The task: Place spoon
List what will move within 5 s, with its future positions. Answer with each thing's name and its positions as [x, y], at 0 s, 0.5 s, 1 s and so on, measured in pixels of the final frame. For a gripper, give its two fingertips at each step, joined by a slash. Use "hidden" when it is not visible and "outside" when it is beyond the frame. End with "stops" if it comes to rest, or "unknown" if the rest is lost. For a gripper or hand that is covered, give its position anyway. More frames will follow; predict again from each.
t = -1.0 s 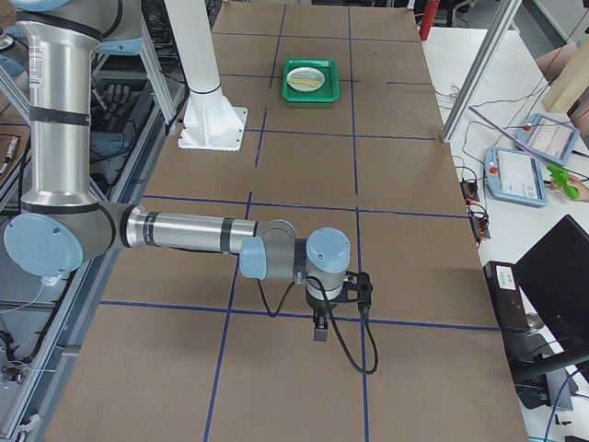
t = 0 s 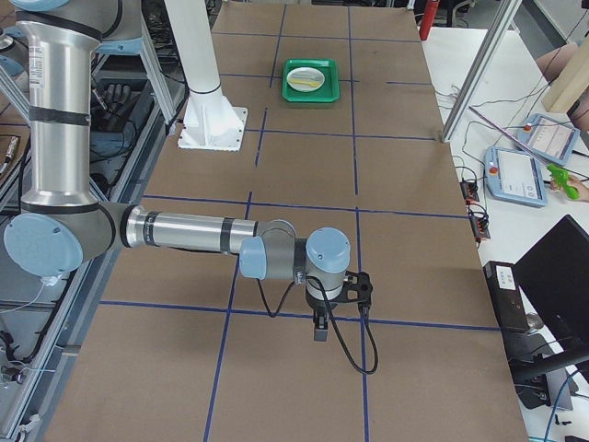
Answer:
left gripper: outside outside [328, 58]/[328, 56] [320, 67]/[320, 64] [308, 80]/[308, 77] [304, 85]/[304, 81] [304, 85]/[304, 82] [304, 85]/[305, 82] [304, 84]/[305, 82] [302, 85]/[303, 83] [305, 91]/[306, 89]

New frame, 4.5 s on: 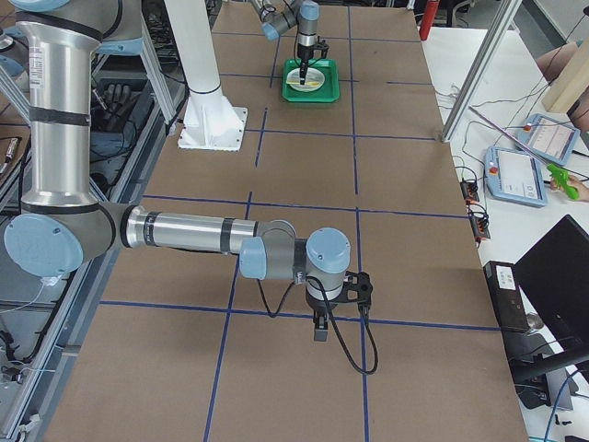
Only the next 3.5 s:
yellow plastic spoon: [303, 83] [306, 89] [309, 96] stops
left gripper: [302, 85]/[303, 83] [305, 91]/[306, 89] [309, 97]/[309, 96] [325, 66]/[325, 64] [341, 33]/[341, 31] outside outside outside

